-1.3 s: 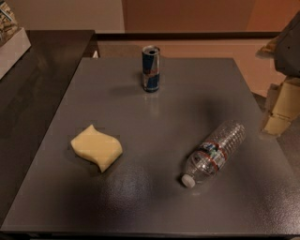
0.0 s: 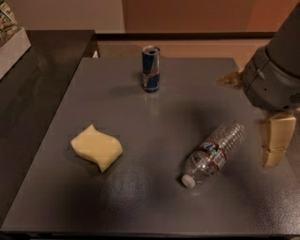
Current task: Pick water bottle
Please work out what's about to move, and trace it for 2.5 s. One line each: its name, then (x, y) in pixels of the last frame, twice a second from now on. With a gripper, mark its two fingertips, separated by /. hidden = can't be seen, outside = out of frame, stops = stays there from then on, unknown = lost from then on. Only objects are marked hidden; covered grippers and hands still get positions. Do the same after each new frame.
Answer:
robot gripper: (215, 83)/(266, 169) (201, 101)/(260, 183) (186, 119)/(255, 198) (185, 132)/(246, 196) (190, 143)/(233, 187) (195, 150)/(222, 178)

